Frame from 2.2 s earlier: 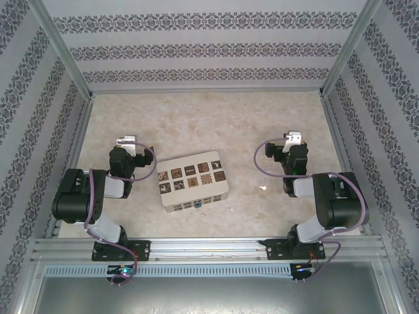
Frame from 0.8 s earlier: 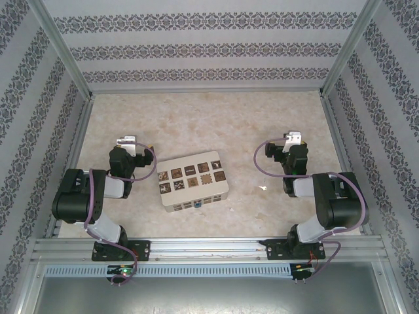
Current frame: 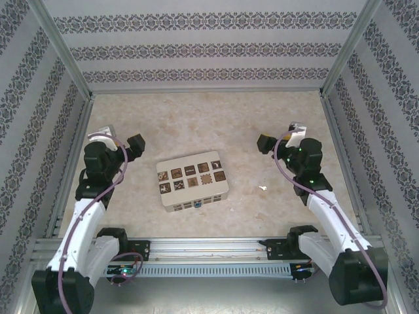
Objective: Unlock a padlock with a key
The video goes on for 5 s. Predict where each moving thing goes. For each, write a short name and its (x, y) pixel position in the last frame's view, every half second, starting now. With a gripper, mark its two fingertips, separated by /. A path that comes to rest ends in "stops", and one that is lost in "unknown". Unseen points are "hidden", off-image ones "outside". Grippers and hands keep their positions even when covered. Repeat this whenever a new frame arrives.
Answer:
beige tin box with picture squares: (192, 181) (192, 181) (193, 181) (197, 175) (202, 166) (204, 160) stops
small blue padlock: (198, 204) (198, 204) (198, 204) (198, 199) (198, 188) (197, 180) stops
robot's left gripper: (119, 141)/(139, 135) (145, 183)/(158, 170) (161, 189)/(175, 178) (168, 177)/(182, 166) (176, 158)/(190, 148) (179, 147)/(194, 138) (167, 139)/(184, 131) (148, 155)/(166, 148) (144, 160)/(163, 153) stops
robot's right gripper: (261, 135)/(280, 136) (225, 174)/(242, 175) (212, 180)/(230, 181) (211, 177)/(228, 178) (214, 172)/(231, 174) (214, 170)/(231, 173) (235, 161)/(253, 165) (261, 179)/(273, 185) (261, 189)/(267, 192) stops

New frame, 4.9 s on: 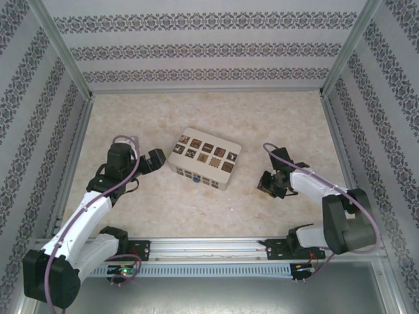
small silver key: hidden hidden (261, 185) (261, 183) (261, 184) (261, 185) (261, 184) hidden hidden (211, 154) (214, 153)
robot's left gripper: (144, 160)/(162, 153) (143, 160)/(162, 153) (143, 161)/(162, 154) (143, 160)/(162, 154) (143, 160)/(162, 154) (142, 161)/(161, 154) (142, 161)/(161, 154) (146, 160)/(164, 154) (180, 151)/(186, 149) (203, 149)/(207, 148) (208, 150)/(209, 150)
robot's right gripper: (261, 189)/(265, 191) (264, 190)/(265, 191) (262, 181)/(262, 181) (260, 178)/(264, 179) (258, 181)/(264, 182) (259, 184)/(264, 184) (261, 183)/(261, 183) (255, 175)/(255, 175) (227, 150)/(227, 150) (211, 152)/(211, 152) (209, 150)/(209, 150)

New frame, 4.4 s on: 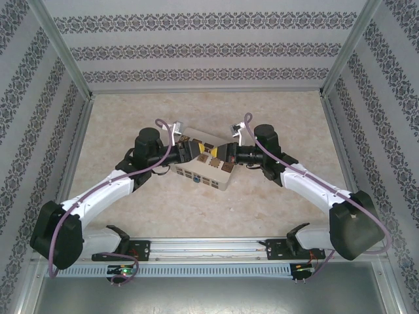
small silver key: (211, 154) (214, 153) (217, 152) (218, 152) (212, 154) (206, 155) (203, 156) stops
robot's left gripper: (201, 148)/(205, 147) (208, 150)/(210, 150) (207, 150)/(207, 150) (201, 151)/(201, 151) (199, 150)/(199, 150) (201, 152)/(201, 152) (200, 150)/(200, 150) (200, 151)/(200, 151) (200, 151)/(200, 151) (197, 149)/(201, 152) (170, 138)/(184, 138)
robot's right gripper: (211, 152)/(212, 152) (209, 150)/(209, 150) (209, 152)/(211, 152) (217, 151)/(221, 150) (206, 154)/(209, 154) (205, 156)/(208, 153) (209, 169)/(212, 161) (202, 163)/(204, 157) (198, 157)/(199, 154) (199, 154)/(199, 154) (204, 157)/(204, 157)

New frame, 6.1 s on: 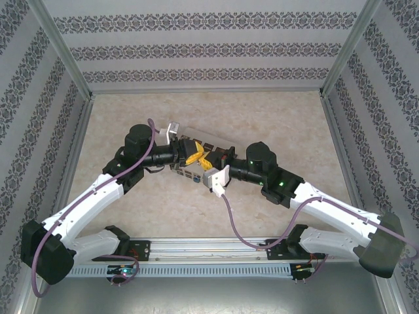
small silver key: (200, 157) (198, 155) (200, 151) (197, 144) (194, 137) (195, 137) (197, 138) (208, 147) hidden hidden (198, 145)
robot's left gripper: (203, 153)/(204, 150) (204, 151)/(204, 151) (202, 143)/(202, 143) (195, 130)/(195, 130) (195, 125)/(195, 125) (197, 126)/(197, 126) (197, 126)/(197, 126) (173, 125)/(181, 122) (183, 147)/(192, 136) (194, 147)/(199, 140) (199, 142)/(199, 142)
robot's right gripper: (199, 160)/(199, 160) (199, 157)/(199, 156) (203, 166)/(203, 151) (203, 161)/(211, 145) (200, 145)/(205, 141) (195, 141)/(198, 139) (196, 141)/(196, 140) (208, 147)/(208, 147) (208, 147)/(208, 147) (204, 148)/(204, 148) (204, 146)/(204, 146)

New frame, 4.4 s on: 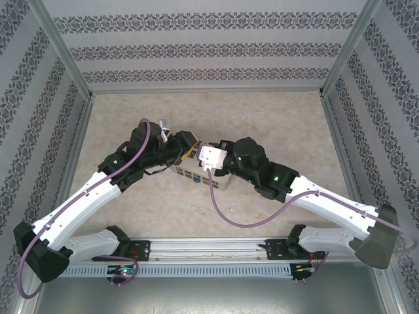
small silver key: hidden (199, 144) (195, 147) (196, 157) (198, 160) (197, 160) (199, 162) (202, 166) stops
robot's left gripper: (193, 148)/(198, 140) (198, 143)/(199, 142) (196, 142)/(196, 142) (195, 151)/(195, 151) (197, 156)/(197, 156) (198, 155)/(198, 155) (196, 154)/(196, 154) (177, 154)/(187, 156) (171, 178)/(182, 179) (177, 176)/(186, 177) (184, 178)/(193, 179)
robot's right gripper: (204, 148)/(204, 148) (204, 146)/(204, 146) (208, 152)/(213, 139) (209, 150)/(213, 144) (199, 160)/(201, 157) (199, 164)/(199, 162) (199, 162)/(199, 162) (205, 167)/(205, 167) stops

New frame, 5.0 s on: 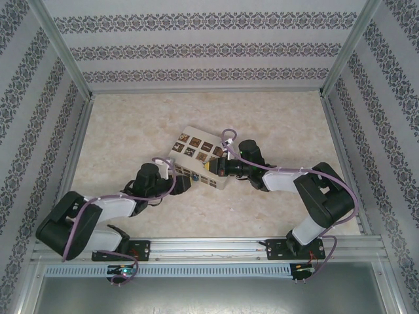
beige tin box with picture squares: (204, 158) (204, 157) (205, 156) (207, 155) (209, 154) (211, 153) stops
small silver key: (203, 163) (204, 163) (204, 163) (208, 165) (213, 167) (217, 169) (217, 176) (217, 183) (216, 182) (216, 180) (216, 177)
robot's left gripper: (184, 178)/(193, 179) (191, 177)/(199, 177) (198, 176)/(204, 177) (200, 176)/(205, 176) (203, 174)/(206, 174) (204, 172)/(207, 171) (206, 170)/(209, 169) stops
robot's right gripper: (206, 166)/(206, 166) (206, 166)/(206, 166) (207, 165)/(207, 165) (207, 165)/(207, 165) (210, 165)/(210, 165) (219, 172)/(219, 172) (220, 194)/(220, 193) (219, 189)/(219, 189) (217, 183)/(217, 183) (216, 181)/(216, 181) (218, 177)/(218, 177)

